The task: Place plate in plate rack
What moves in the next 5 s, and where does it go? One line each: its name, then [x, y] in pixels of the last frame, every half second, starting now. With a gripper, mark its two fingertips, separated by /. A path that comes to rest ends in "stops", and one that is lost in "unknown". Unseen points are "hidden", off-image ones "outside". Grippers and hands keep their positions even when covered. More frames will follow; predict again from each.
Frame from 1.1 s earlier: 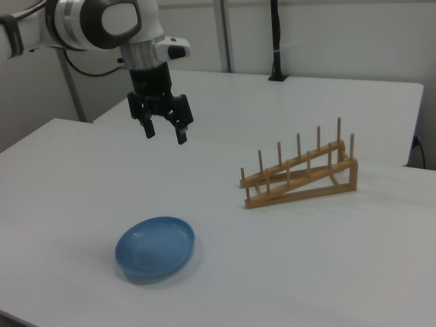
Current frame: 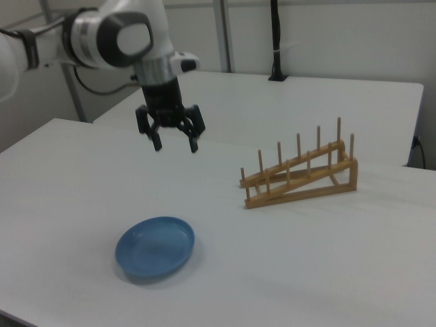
blue plate: [155, 247] [155, 247] [156, 247] [160, 240] [172, 221] [206, 177] [247, 127] [275, 108] [293, 115] [299, 124] [297, 133]
gripper: [195, 152]/[161, 150] [203, 211]/[173, 215] [203, 239]/[188, 241] [198, 244]/[195, 244] [205, 221]/[203, 222] [228, 153]/[226, 154] [273, 110]/[272, 110] [306, 97]/[304, 98] [317, 116]/[316, 116] [318, 122]/[317, 122] [307, 127]/[306, 128]

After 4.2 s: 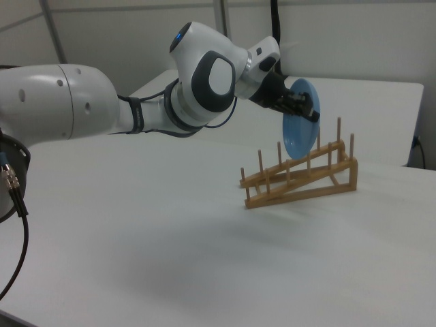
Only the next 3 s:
blue plate: [301, 119] [298, 128] [295, 137] [292, 145] stops
gripper: [318, 118]/[316, 118] [317, 125]/[316, 125] [304, 132]/[303, 132] [310, 129]/[295, 130] [290, 109]/[271, 103] [243, 124]/[223, 119] [190, 140]/[162, 134]

